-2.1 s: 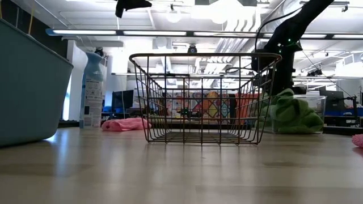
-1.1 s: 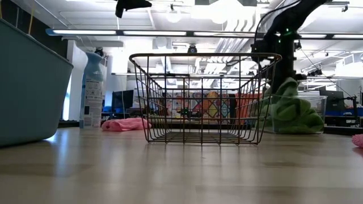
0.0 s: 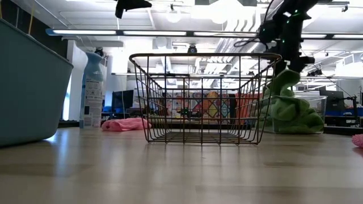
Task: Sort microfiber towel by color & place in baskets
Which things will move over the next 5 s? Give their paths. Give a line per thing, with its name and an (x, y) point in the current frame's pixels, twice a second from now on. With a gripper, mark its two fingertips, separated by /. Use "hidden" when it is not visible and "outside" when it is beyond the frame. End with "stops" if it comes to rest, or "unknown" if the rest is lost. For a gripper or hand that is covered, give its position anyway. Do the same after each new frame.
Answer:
green microfiber towel: (285, 98) (284, 103) (284, 103) (286, 107) (287, 112) (286, 104) stops
robot's left gripper: (152, 6)/outside (152, 6)/outside (152, 5)/outside (153, 4)/outside (153, 4)/outside (153, 4)/outside (153, 4)/outside (152, 6)/outside (150, 12)/(152, 6) (155, 0)/outside (166, 3)/outside
robot's right gripper: (278, 84)/(289, 85) (276, 74)/(286, 77) (279, 85)/(279, 85) (281, 105)/(281, 105) (288, 122)/(288, 122) (275, 105)/(275, 105) (250, 67)/(251, 68) (231, 38)/(235, 47) outside/(214, 11) outside/(227, 9) outside

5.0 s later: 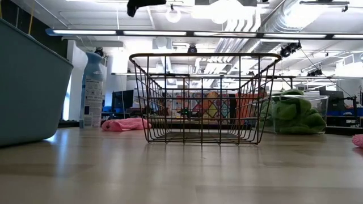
pink microfiber towel: (126, 125) (126, 125) (126, 125) (126, 125) (126, 125) (126, 125) (126, 125) (126, 125) (125, 124) (140, 77) (156, 30)
robot's left gripper: (166, 3)/outside (163, 6)/outside (149, 68)/(154, 67) (140, 100)/(148, 101) (133, 113)/(142, 116) (134, 110)/(143, 114) (131, 113)/(142, 118) (129, 121)/(141, 125) (132, 125)/(134, 126) (141, 78)/(142, 78) (157, 20)/(157, 20)
robot's right gripper: outside outside outside outside/(228, 4) outside/(229, 9) outside/(229, 9) (229, 1)/(232, 15) stops

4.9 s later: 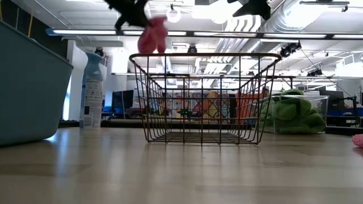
pink microfiber towel: (153, 37) (166, 8) hidden hidden hidden hidden (216, 77) (202, 97) (195, 117) (197, 121) (197, 121)
robot's left gripper: (152, 31)/(152, 31) outside outside outside outside outside (212, 29)/(212, 29) (195, 94)/(195, 94) (197, 88)/(199, 86) (191, 67)/(196, 56) outside
robot's right gripper: (228, 2)/(232, 15) outside/(229, 8) outside outside outside outside outside outside outside outside outside

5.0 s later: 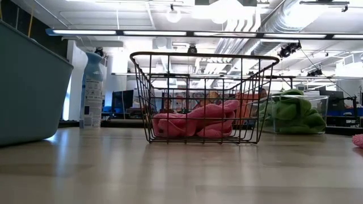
pink microfiber towel: (359, 141) (359, 141) (359, 141) (359, 141) (359, 141) (359, 140) (359, 140) (360, 139) (337, 96) (309, 43) (239, 17)

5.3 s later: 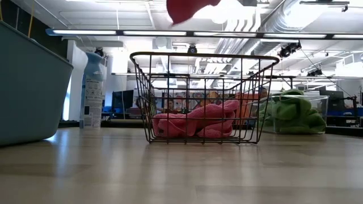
pink microfiber towel: (190, 5) (188, 45) (196, 94) (192, 108) stops
robot's right gripper: outside outside (195, 64)/(195, 64) (194, 96)/(194, 96) (197, 98)/(195, 100) (207, 60)/(201, 67) (227, 26)/(225, 29) outside outside outside outside

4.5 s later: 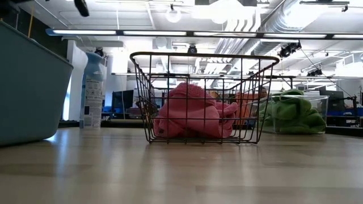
robot's left gripper: outside outside outside outside outside outside (93, 14)/(93, 14) (97, 46)/(97, 46) stops

